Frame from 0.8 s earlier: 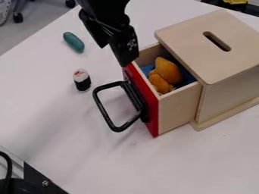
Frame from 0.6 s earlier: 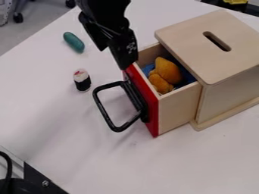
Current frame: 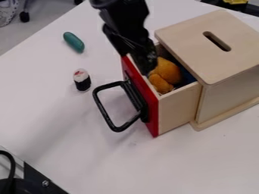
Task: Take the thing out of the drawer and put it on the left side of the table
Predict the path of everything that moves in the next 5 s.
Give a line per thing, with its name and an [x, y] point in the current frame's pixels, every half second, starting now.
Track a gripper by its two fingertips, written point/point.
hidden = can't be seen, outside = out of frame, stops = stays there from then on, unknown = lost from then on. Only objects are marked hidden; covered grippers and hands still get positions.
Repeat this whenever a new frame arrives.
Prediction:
orange plush toy: [164, 76] [164, 76] [165, 76] [166, 75] [159, 71] [136, 62] [109, 28] [99, 25] [100, 46] [103, 50] [106, 55]
black robot gripper: [123, 56]/[144, 75] [143, 66]/[166, 84] [147, 71]/[171, 88] [154, 73]/[173, 90] [151, 69]/[167, 85] [127, 60]/[145, 76] [100, 26]/[117, 41] [90, 24]/[106, 36] [90, 45]/[105, 56] [91, 43]/[110, 52] [93, 42]/[115, 48]

